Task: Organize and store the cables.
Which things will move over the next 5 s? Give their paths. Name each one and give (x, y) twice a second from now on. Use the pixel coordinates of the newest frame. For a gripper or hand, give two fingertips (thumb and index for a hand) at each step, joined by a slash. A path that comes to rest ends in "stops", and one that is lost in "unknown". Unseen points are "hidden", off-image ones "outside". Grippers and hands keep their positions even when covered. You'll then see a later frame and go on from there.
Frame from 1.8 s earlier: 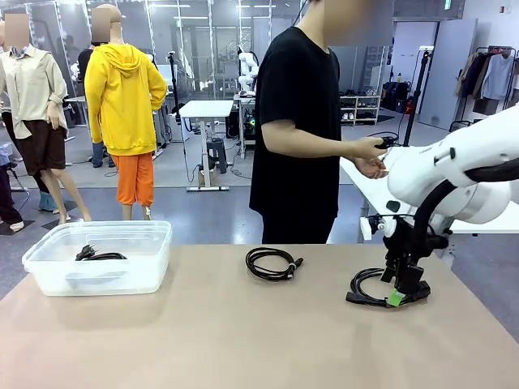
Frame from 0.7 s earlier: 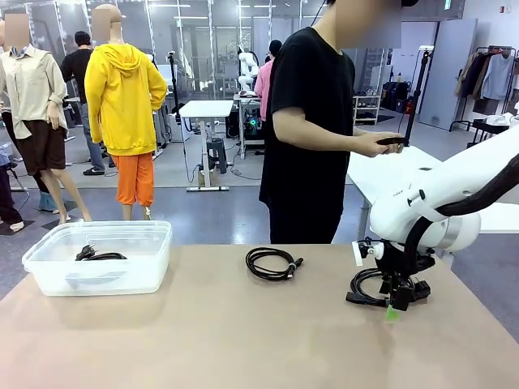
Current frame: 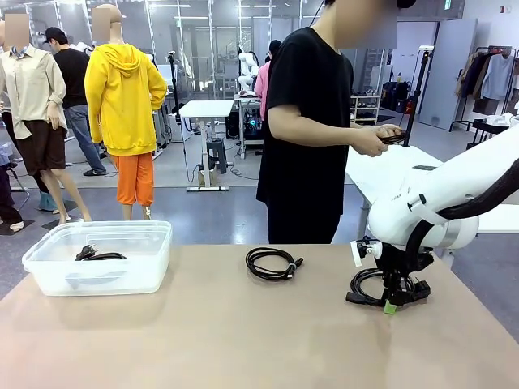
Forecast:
coiled black power cord: (386, 289) (382, 284) (361, 272) (307, 282) (269, 311) (265, 316) (262, 321) stops
coiled black USB cable: (389, 139) (362, 152) (360, 152) hidden (362, 146) (362, 146) (362, 147) (364, 147) (361, 145) (362, 145) (370, 146)
hand on the left: (387, 135)/(388, 147) (354, 148)/(356, 156) (372, 146)/(375, 152) outside (365, 144)/(371, 154) (369, 143)/(373, 152) (372, 142)/(375, 151) (378, 141)/(381, 148) (377, 132)/(379, 140) (381, 139)/(383, 147) (395, 166)/(396, 173)
hand on the right: (397, 128)/(403, 134) (376, 142)/(382, 145) (371, 140)/(375, 148) outside (369, 140)/(374, 144) (369, 140)/(373, 146) (370, 141)/(373, 147) (375, 139)/(380, 144) (378, 134)/(383, 138) (376, 134)/(381, 139) (377, 139)/(384, 147)
robot's left gripper: outside outside outside outside outside outside outside outside (7, 275)/(27, 245) (131, 288)/(138, 254) (198, 304)/(198, 270)
robot's right gripper: (388, 307)/(389, 309) (383, 295)/(384, 299) (367, 275)/(367, 280) (305, 288)/(304, 294) (264, 327)/(263, 334) (256, 331)/(254, 355) (263, 315)/(259, 348) (316, 287)/(315, 317) (408, 273)/(415, 302) (481, 278)/(494, 311) outside

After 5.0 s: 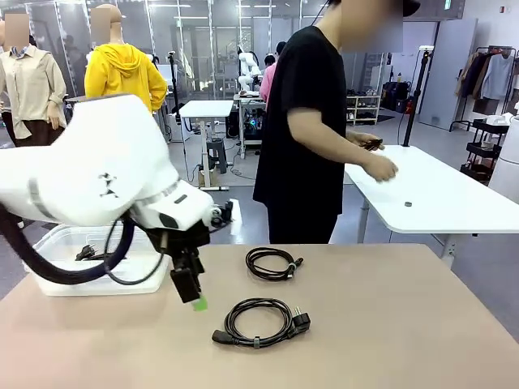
coiled black power cord: (260, 323) (260, 323) (260, 323) (260, 323) (260, 323) (260, 323) (260, 323) (261, 322) (259, 304) (246, 261) (233, 260)
coiled black USB cable: (370, 146) (367, 148) (364, 152) (356, 160) (350, 164) (346, 165) (344, 165) (348, 162) stops
small gray cable tie: (408, 204) (408, 204) (389, 189) (369, 165) (360, 156) stops
hand on the left: (395, 166)/(396, 173) (404, 202)/(410, 205) (392, 183)/(390, 191) (369, 154)/(370, 165) (360, 143)/(363, 155) (361, 145)/(364, 157) (361, 146)/(364, 158) (363, 145)/(366, 154) (364, 144)/(369, 153) (369, 147)/(372, 157) (365, 146)/(370, 156)
hand on the right: (377, 139)/(384, 147) (372, 142)/(375, 149) (372, 144)/(375, 152) (373, 150)/(377, 157) (371, 152)/(375, 159) (367, 151)/(371, 159) (364, 150)/(368, 158) (366, 149)/(369, 156) stops
robot's left gripper: (198, 304)/(198, 270) (215, 307)/(214, 274) (215, 309)/(215, 276) (241, 327)/(243, 291) (260, 345)/(259, 311) (260, 356)/(259, 323) (259, 345)/(259, 343) (261, 344)/(261, 341) (260, 318)/(261, 311) (237, 270)/(240, 263) (238, 272)/(241, 265)

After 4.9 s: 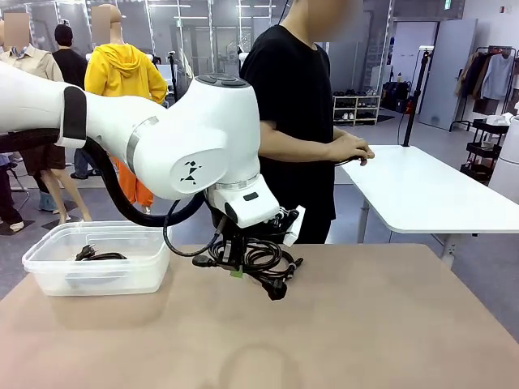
coiled black power cord: (243, 263) (192, 246) (141, 228) (90, 210) (89, 228) (90, 237) (89, 262) (88, 268) stops
coiled black USB cable: (348, 159) (345, 159) (342, 160) (339, 160) (334, 162) (331, 161) (326, 165) (323, 167) (328, 165) (335, 161) (342, 158)
hand on the left: (365, 146)/(371, 156) (363, 145)/(367, 155) (361, 144)/(364, 153) (359, 143)/(361, 152) (352, 145)/(354, 153) (343, 146)/(346, 155) (340, 149)/(344, 158) (337, 149)/(341, 159) (343, 149)/(345, 158) (352, 149)/(351, 158) (360, 148)/(357, 157)
hand on the right: (369, 149)/(374, 156) (366, 146)/(370, 153) (362, 144)/(367, 151) (359, 141)/(363, 149) (354, 143)/(358, 151) (350, 145)/(353, 153) (346, 146)/(349, 155) (341, 147)/(345, 156) (348, 147)/(351, 155) (356, 147)/(360, 153) (365, 146)/(370, 152)
robot's left gripper: (238, 272)/(240, 265) (222, 262)/(225, 255) (152, 229)/(155, 223) (81, 219)/(86, 213) (70, 237)/(74, 231) (79, 244)/(82, 239) (76, 248)/(91, 226) (75, 242)/(91, 216) stops

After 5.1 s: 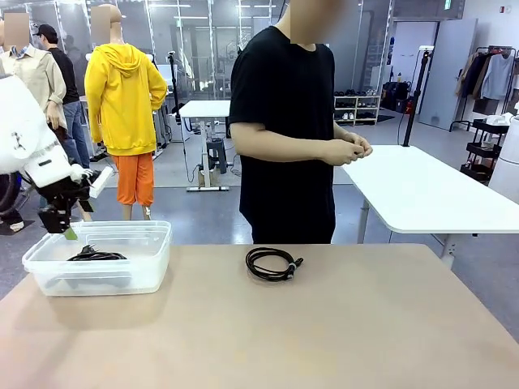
coiled black USB cable: (344, 157) (340, 168) (322, 184) (304, 197) (324, 226) (369, 280) (372, 284) stops
small gray cable tie: (358, 154) (354, 166) (328, 183) (312, 198) (335, 228) (373, 294) (381, 298) stops
hand on the left: (362, 148)/(358, 157) (353, 162)/(352, 171) (324, 179)/(322, 188) (307, 193)/(305, 201) (265, 220)/(263, 234) (195, 228)/(191, 235) (217, 238)/(211, 246) (230, 242)/(223, 251) (242, 241)/(236, 250) (249, 230)/(245, 239) (243, 225)/(239, 234)
hand on the right: (367, 146)/(371, 152) (356, 160)/(359, 168) (326, 177)/(333, 189) (309, 192)/(317, 203) (326, 221)/(337, 227) (376, 270)/(394, 268) (368, 247)/(379, 251) (344, 227)/(350, 233) (327, 235)/(333, 240) (339, 236)/(344, 242) (334, 238)/(340, 245)
robot's left gripper: (71, 237)/(89, 211) (35, 237)/(60, 209) outside/(1, 235) outside stops
robot's right gripper: outside outside outside outside outside outside outside (474, 247)/(467, 269) (389, 244)/(376, 266) (373, 251)/(361, 273) (373, 251)/(361, 273)

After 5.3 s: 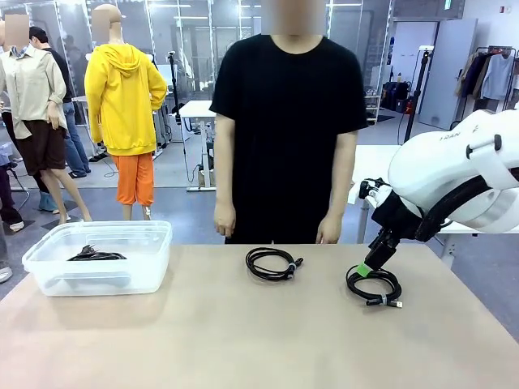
coiled black USB cable: (272, 264) (272, 264) (272, 264) (272, 264) (272, 264) (272, 264) (273, 264) (274, 264) (274, 263) (264, 265) (241, 275)
hand on the left: (233, 229)/(229, 237) (190, 235)/(186, 242) (182, 236)/(179, 244) (187, 237)/(183, 245) (194, 238)/(189, 245) (201, 239)/(196, 245) stops
hand on the right: (318, 241)/(324, 247) (279, 239)/(284, 245) (269, 240)/(274, 245) outside outside outside outside outside outside outside (294, 238)/(299, 244)
robot's right gripper: (373, 251)/(361, 273) (345, 250)/(324, 266) (316, 241)/(291, 254) (308, 243)/(281, 252) (315, 251)/(284, 253) (312, 264)/(282, 261) (305, 268)/(288, 266) (302, 269)/(292, 268) (298, 268)/(293, 267) (294, 251)/(289, 250) (272, 263)/(267, 263)

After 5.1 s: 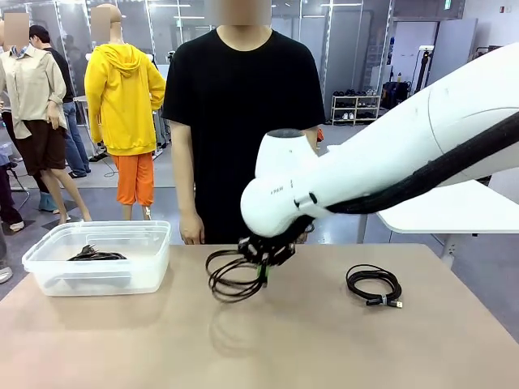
coiled black USB cable: (237, 276) (219, 317) (221, 336) (222, 340) stops
robot's left gripper: outside outside outside outside outside (39, 262)/(42, 237) (163, 283)/(142, 258) (199, 318)/(170, 293) (200, 316)/(171, 291) (230, 317)/(193, 297) (255, 327)/(213, 321)
robot's right gripper: (265, 272)/(260, 272) (246, 322)/(240, 321) (257, 330)/(233, 325) (265, 325)/(234, 318) (296, 298)/(257, 296) (370, 281)/(344, 290) (442, 275)/(433, 295) (466, 281)/(467, 308) stops

